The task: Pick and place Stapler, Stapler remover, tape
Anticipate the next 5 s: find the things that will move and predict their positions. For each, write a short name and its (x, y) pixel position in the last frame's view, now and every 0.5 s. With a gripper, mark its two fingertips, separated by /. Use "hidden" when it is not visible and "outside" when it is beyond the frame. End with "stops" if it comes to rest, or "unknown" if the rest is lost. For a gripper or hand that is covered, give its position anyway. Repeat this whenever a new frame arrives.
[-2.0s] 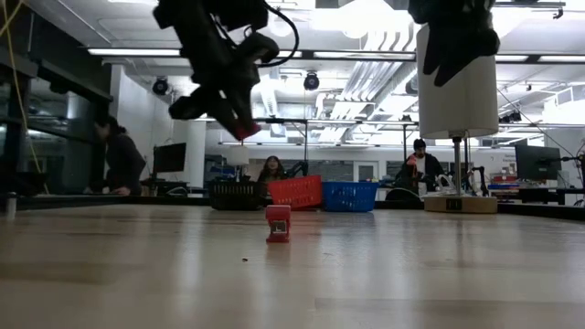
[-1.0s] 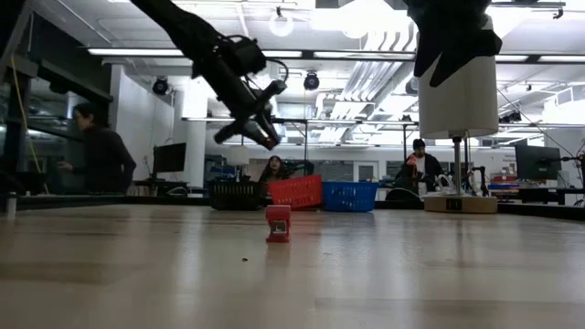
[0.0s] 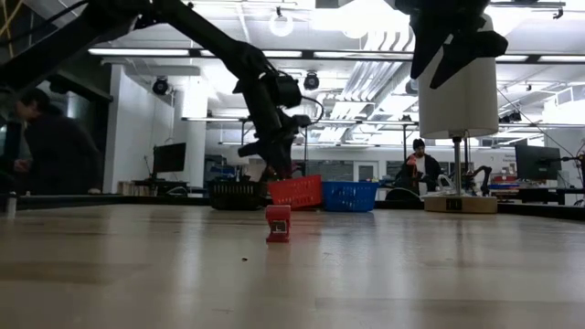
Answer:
robot's left gripper: (283, 174)/(287, 172) (281, 181)/(288, 177) (275, 178)/(288, 171) (263, 145)/(271, 136) (267, 129)/(270, 115) (274, 101)/(273, 84) (270, 76)/(273, 56) (244, 83)/(245, 67) (184, 140)/(202, 128) (219, 156)/(246, 141) (238, 160)/(274, 145)
robot's right gripper: (415, 80)/(433, 88) (415, 80)/(433, 88) (415, 80)/(434, 88) (416, 79)/(434, 88) (419, 79)/(434, 88) (435, 76)/(449, 87) (454, 70)/(467, 81) (470, 71)/(483, 80) (470, 67)/(487, 78) (472, 66)/(490, 77) (485, 66)/(495, 77)

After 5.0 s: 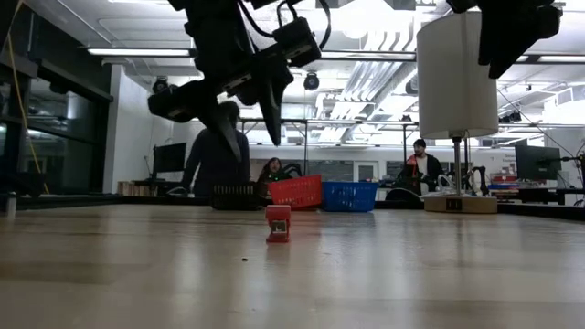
small red stapler: (278, 224) (278, 224) (278, 224) (278, 224) (277, 224) (274, 224) (272, 224) (301, 173) (321, 125) (295, 129) (288, 150)
robot's left gripper: (238, 160)/(274, 145) (258, 180)/(299, 163) (287, 174)/(329, 154) (258, 183)/(305, 171) (254, 216)/(306, 205) (252, 236)/(305, 225) (255, 241)/(288, 235) (277, 226)/(295, 222) (314, 130)/(325, 126) (291, 134)/(297, 132) (290, 155)/(294, 153)
robot's right gripper: (485, 66)/(495, 77) (505, 51)/(507, 64) (515, 47)/(516, 61) (546, 81)/(545, 94) (540, 73)/(540, 89) (539, 73)/(537, 89) (537, 73)/(535, 89) (539, 73)/(535, 89) (533, 74)/(531, 89) (513, 75)/(521, 89) (476, 65)/(485, 79)

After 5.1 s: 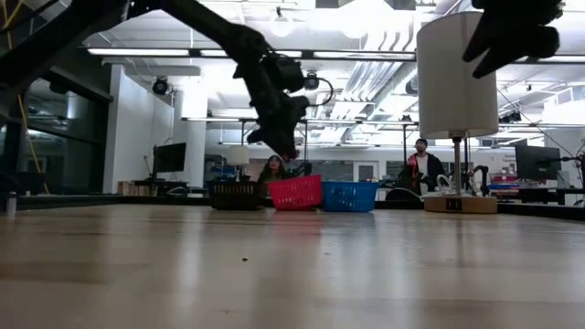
small red stapler: (288, 154) (281, 168) (280, 170) hidden hidden hidden hidden hidden hidden hidden hidden
robot's left gripper: (288, 160)/(292, 157) (286, 169)/(288, 167) (285, 170)/(289, 167) (284, 154)/(289, 149) (285, 117)/(289, 105) (288, 61)/(285, 43) (319, 36)/(317, 16) (322, 29)/(324, 8) (268, 25)/(271, 1) (198, 31)/(199, 7) (169, 57)/(168, 33)
robot's right gripper: (469, 63)/(478, 77) (434, 46)/(442, 62) (428, 42)/(437, 59) (429, 41)/(438, 59) outside outside outside/(464, 13) outside/(463, 24) (480, 4)/(459, 33) outside/(459, 27) outside/(457, 24)

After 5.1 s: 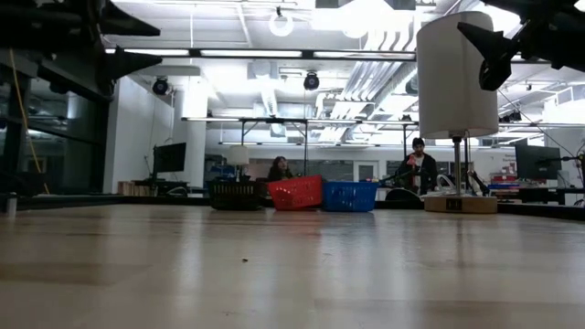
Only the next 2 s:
robot's left gripper: (164, 59)/(162, 34) (160, 83)/(158, 59) (160, 104)/(159, 82) stops
robot's right gripper: outside/(456, 24) outside/(456, 25) (458, 37)/(447, 61) (456, 51)/(445, 71) (453, 81)/(444, 98)

